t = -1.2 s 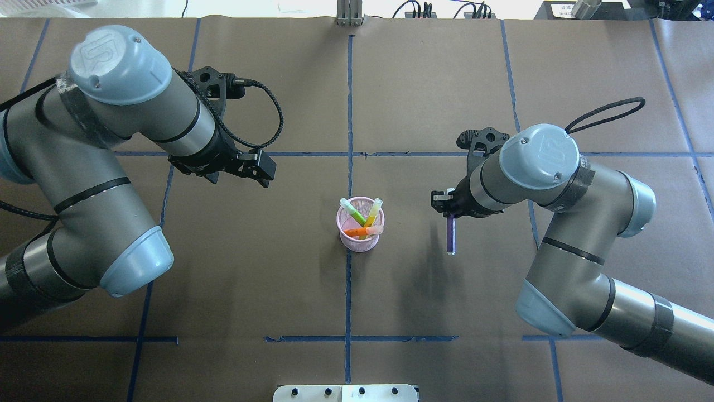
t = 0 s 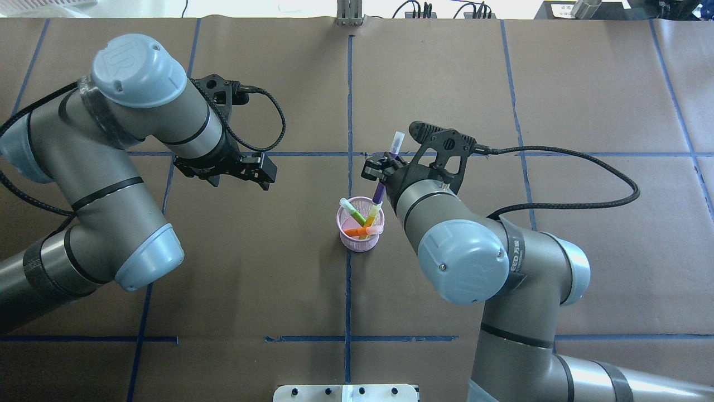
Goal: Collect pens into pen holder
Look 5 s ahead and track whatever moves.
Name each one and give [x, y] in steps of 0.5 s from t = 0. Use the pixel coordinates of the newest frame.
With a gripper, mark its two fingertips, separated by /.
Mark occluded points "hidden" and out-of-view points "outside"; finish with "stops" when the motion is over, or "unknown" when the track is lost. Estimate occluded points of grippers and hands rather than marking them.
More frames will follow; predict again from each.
purple highlighter pen: [387, 169] [378, 181] [369, 192] [364, 204] [368, 211] hidden [368, 211] stops
robot's left gripper: [219, 182]/[265, 186] [219, 183]/[265, 186] [219, 183]/[265, 186] [219, 183]/[265, 186] [219, 182]/[265, 186] [220, 182]/[265, 186] [219, 182]/[265, 186] [209, 175]/[255, 178] [159, 158]/[204, 165] [54, 143]/[98, 157] outside
robot's right gripper: [386, 157]/[395, 160] [368, 171]/[377, 173] [364, 187]/[373, 188] [359, 192]/[368, 193] [347, 192]/[379, 197] [329, 186]/[376, 195] [344, 179]/[391, 187] [375, 179]/[422, 181] [440, 160]/[486, 155] [545, 136]/[587, 121] [679, 144]/outside

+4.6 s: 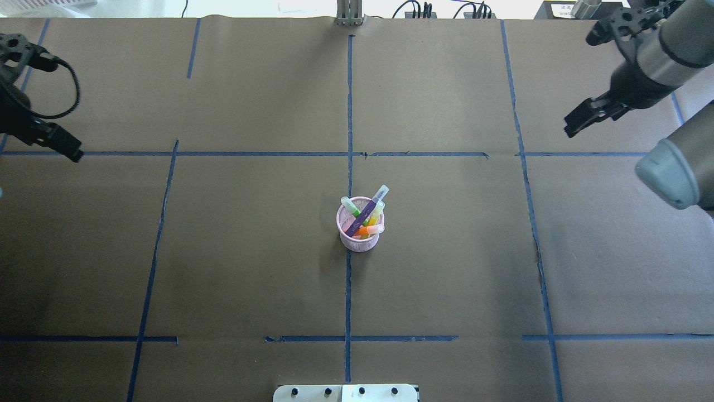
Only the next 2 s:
robot's left gripper: [36, 141]/[80, 156] outside outside outside outside
robot's right gripper: [564, 135]/[606, 119] [700, 149]/outside outside outside outside

